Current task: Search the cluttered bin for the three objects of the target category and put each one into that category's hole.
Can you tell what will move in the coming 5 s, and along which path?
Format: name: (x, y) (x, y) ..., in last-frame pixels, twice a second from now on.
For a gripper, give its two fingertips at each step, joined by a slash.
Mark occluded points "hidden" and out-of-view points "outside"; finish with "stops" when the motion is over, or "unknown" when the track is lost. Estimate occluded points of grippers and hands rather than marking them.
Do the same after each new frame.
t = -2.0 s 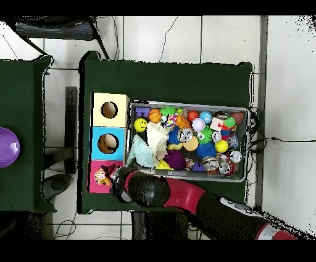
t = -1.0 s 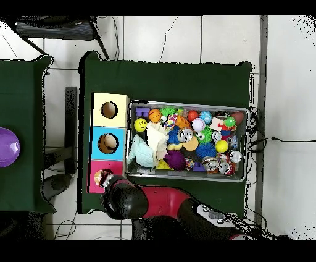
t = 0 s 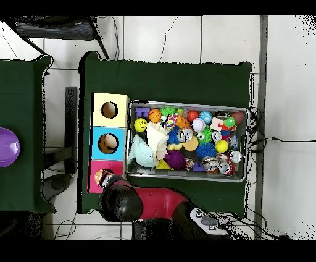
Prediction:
robot gripper: (103, 171)/(108, 174) (104, 170)/(109, 174) (107, 165)/(112, 169) (104, 169)/(109, 172) (100, 174)/(108, 176) (98, 177)/(108, 178) (100, 178)/(108, 180) (100, 178)/(108, 180) (100, 178)/(108, 179) (100, 174)/(108, 176) (98, 176)/(106, 179)

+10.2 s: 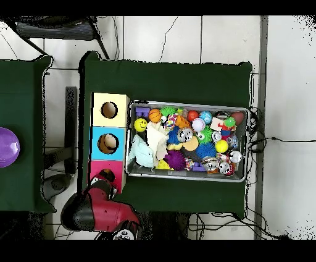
robot gripper: (100, 174)/(107, 178) (98, 176)/(105, 180) (94, 181)/(102, 184) (92, 176)/(105, 181) (94, 167)/(110, 174) (109, 151)/(125, 158) (131, 141)/(145, 150) (133, 144)/(147, 152) (135, 147)/(149, 154) (137, 148)/(150, 155) (139, 148)/(148, 153)

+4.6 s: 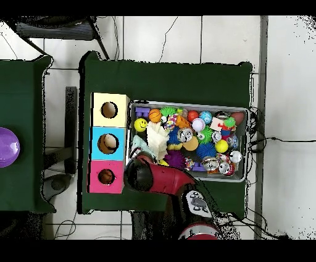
light blue cloth: (142, 152) (142, 151) (143, 149) (146, 142) (151, 138) (156, 138) (162, 142) (171, 145) (179, 148) (180, 149) (181, 152)
cream cloth: (157, 141) (157, 141) (159, 139) (161, 138) (162, 137) (162, 137) (162, 139) stops
multicolored speckled toy: (171, 121) (171, 121) (171, 120) (172, 119) (172, 119) (172, 119) (172, 120) (172, 120) (172, 120) (171, 120) (164, 118)
robot gripper: (138, 149)/(150, 155) (139, 148)/(148, 153) (141, 146)/(147, 149) (146, 139)/(151, 141) (151, 133)/(155, 136) (155, 134)/(159, 136) (163, 138)/(167, 140) (175, 142)/(179, 144) (185, 144)/(189, 146) (185, 144)/(189, 146) (181, 150)/(191, 152)

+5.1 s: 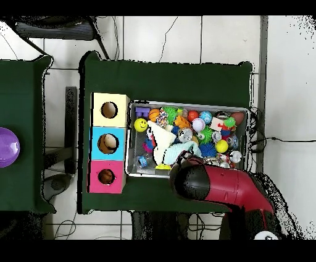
cream cloth: (161, 140) (161, 140) (161, 140) (161, 138) (160, 136) (159, 135) (160, 136) (160, 136) (161, 134) (161, 133) (157, 145)
robot gripper: (181, 152)/(192, 153) (177, 150)/(192, 154) (168, 144)/(186, 150) (156, 137)/(172, 146) (148, 139)/(163, 147) (146, 141)/(161, 147) (146, 142)/(160, 147) (147, 140)/(158, 144) (152, 133)/(158, 137) (154, 132)/(160, 136) (149, 145)/(154, 148)

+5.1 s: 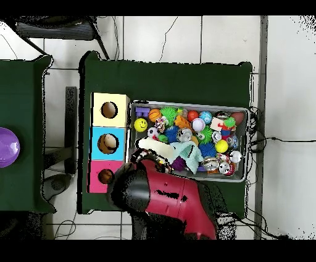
cream cloth: (156, 148) (148, 148) (155, 141) (164, 130) (153, 138) (144, 147) (145, 147) (144, 148) (142, 148) stops
robot gripper: (148, 148)/(153, 151) (139, 149)/(145, 152) (146, 142)/(152, 145) (156, 132)/(162, 135) (145, 140)/(151, 143) (133, 149)/(141, 152) (132, 150)/(148, 155) (136, 147)/(156, 154) (154, 136)/(172, 145) (166, 128)/(183, 138) (167, 126)/(183, 135)

